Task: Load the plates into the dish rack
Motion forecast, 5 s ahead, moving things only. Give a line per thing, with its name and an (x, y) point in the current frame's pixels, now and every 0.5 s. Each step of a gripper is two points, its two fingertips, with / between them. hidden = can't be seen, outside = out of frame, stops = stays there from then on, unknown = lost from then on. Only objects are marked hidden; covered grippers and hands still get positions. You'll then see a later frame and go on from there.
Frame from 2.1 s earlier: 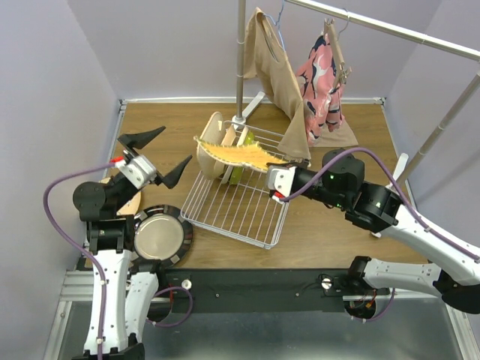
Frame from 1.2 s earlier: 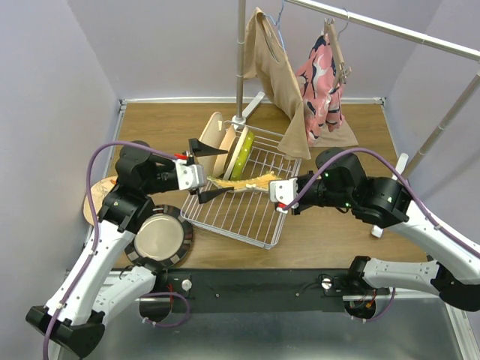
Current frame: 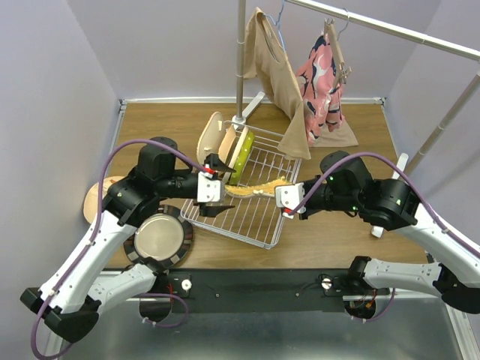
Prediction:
yellow woven square plate: (253, 188) (247, 185) (253, 184) (260, 179) (257, 165) (255, 150) (249, 138) (252, 143) (249, 146) (248, 151) (250, 156)
robot's left gripper: (237, 174)/(236, 206) (248, 187)/(247, 195) (252, 190)/(252, 191) (243, 190)/(243, 191) (232, 178)/(233, 179) (240, 169)/(241, 169) (246, 156)/(246, 157) (251, 162)/(251, 162) (250, 160)/(251, 161) (250, 166)/(251, 167) (251, 168)/(254, 170)
robot's right gripper: (286, 194)/(286, 191) (282, 191)/(282, 188) (284, 196)/(284, 177) (286, 184)/(294, 147) (286, 157)/(305, 122) (285, 148)/(308, 118) (287, 146)/(312, 118) (290, 146)/(315, 119) (293, 147)/(318, 120) stops

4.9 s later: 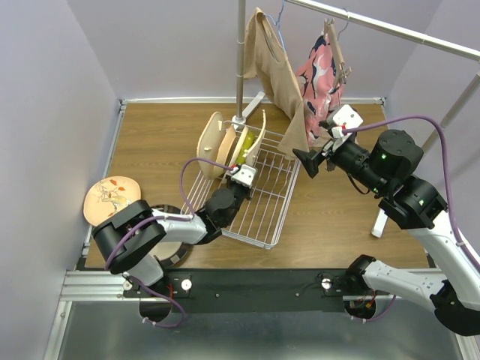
peach plate with bird pattern: (112, 202) (112, 202) (112, 202) (112, 202) (112, 202) (112, 202) (112, 202) (112, 202) (111, 202) (110, 204) (131, 186)
robot's left gripper: (251, 169)/(252, 170) (246, 163)/(263, 171) (236, 159)/(255, 171) (197, 123)/(221, 128) (157, 138)/(176, 131) (149, 170)/(165, 158) (137, 180)/(152, 172) (132, 190)/(145, 187) (127, 191)/(137, 189) (130, 191)/(132, 191) (147, 177)/(148, 177)
robot's right gripper: (294, 147)/(320, 122) (293, 149)/(318, 123) (290, 153)/(314, 127) (279, 169)/(296, 140) (276, 171)/(292, 142) stops

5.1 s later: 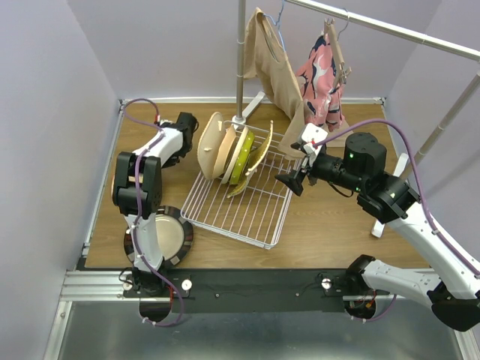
peach plate with bird pattern: (137, 182) (143, 160) (147, 138) (151, 125) (155, 116) (181, 121) (206, 127) (236, 134) (271, 145) (282, 147) (283, 154)
robot's left gripper: (154, 169)/(155, 168) (166, 147)/(166, 147) (162, 126)/(163, 126) (180, 110)/(180, 110) (176, 113)/(177, 114) (200, 136)/(201, 137) (217, 149)/(217, 150) (240, 154)/(240, 155) (273, 169)/(274, 170) (287, 166)/(288, 167) (295, 176)/(296, 176)
robot's right gripper: (275, 174)/(291, 146) (275, 174)/(291, 146) (275, 174)/(291, 145) (273, 164)/(292, 141) (262, 135)/(282, 123) (248, 128)/(263, 119) (251, 117)/(266, 101) (287, 81)/(313, 67) (308, 76)/(335, 65) (308, 82)/(334, 70) (312, 84)/(337, 74)

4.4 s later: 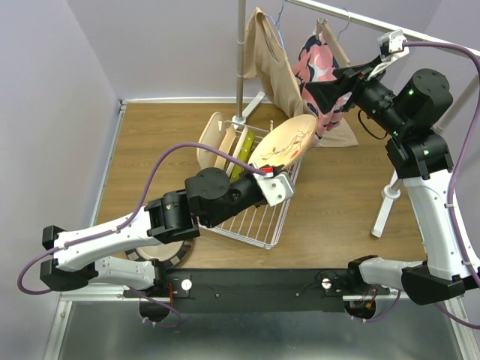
yellow woven square plate: (254, 160) (254, 160) (254, 160) (254, 160) (254, 160) (254, 160) (254, 160) (253, 159) (252, 158) (251, 157) (246, 155)
peach plate with bird pattern: (282, 145) (283, 152) (283, 159) (277, 156) (274, 156) (272, 158) (269, 156) (267, 155) (265, 155) (262, 156) (257, 159)
robot's left gripper: (285, 167)/(285, 168) (293, 173)/(293, 174) (296, 176)/(297, 176) (286, 164)/(287, 164) (286, 159)/(287, 160) (282, 160)/(283, 161) (278, 155)/(278, 155) (275, 153)/(275, 153) (271, 153)/(272, 153) (266, 151)/(269, 152) (261, 150)/(265, 152)
robot's right gripper: (308, 82)/(334, 70) (310, 83)/(335, 73) (313, 86)/(338, 77) (314, 87)/(339, 78) (315, 88)/(340, 79) (315, 89)/(339, 81) (315, 90)/(340, 82) (315, 92)/(340, 84) stops

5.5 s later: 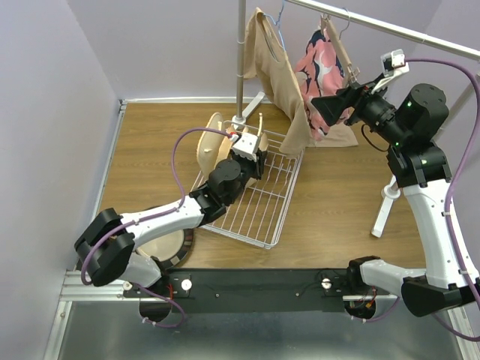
robot's left gripper: (260, 149)/(266, 151) (258, 146)/(270, 152) (227, 130)/(245, 138) (183, 130)/(206, 132) (169, 138)/(191, 131) (151, 133)/(173, 124) (139, 148)/(161, 138) (147, 157)/(168, 147) (147, 157)/(168, 148) (140, 159)/(160, 147) (136, 161)/(155, 147)
robot's right gripper: (314, 98)/(337, 90) (311, 105)/(333, 95) (302, 127)/(318, 108) (293, 150)/(300, 127) (257, 204)/(249, 173) (214, 245)/(198, 217) (205, 241)/(190, 213) (210, 230)/(198, 201) (194, 231)/(182, 202) (193, 253)/(179, 227) (193, 259)/(179, 237)

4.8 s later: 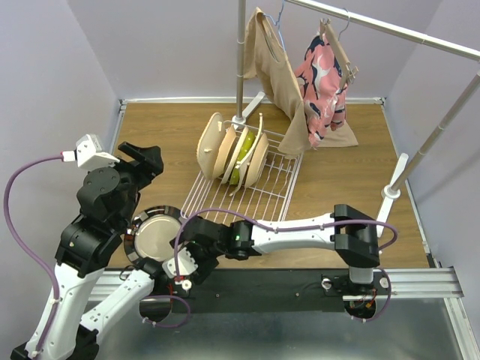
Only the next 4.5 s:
dark-rimmed cream plate: (159, 236) (159, 236) (159, 236) (159, 236) (157, 233) (155, 229) (152, 227) (145, 222) (139, 212) (136, 211)
robot's left gripper: (138, 160)/(157, 147) (136, 161)/(154, 148) (135, 162)/(153, 148) (136, 164)/(154, 150) (136, 165)/(153, 150) (136, 165)/(153, 150) (136, 165)/(153, 150) (135, 165)/(153, 150) (131, 162)/(148, 147) (121, 156)/(138, 141)
robot's right gripper: (196, 263)/(181, 239) (194, 262)/(182, 241) (187, 258)/(178, 243) (183, 251)/(181, 248) (177, 248)/(176, 247) (176, 243)/(175, 242) (173, 238)/(172, 237) (165, 234)/(164, 233) (156, 226)/(156, 225) (153, 225)/(153, 224)

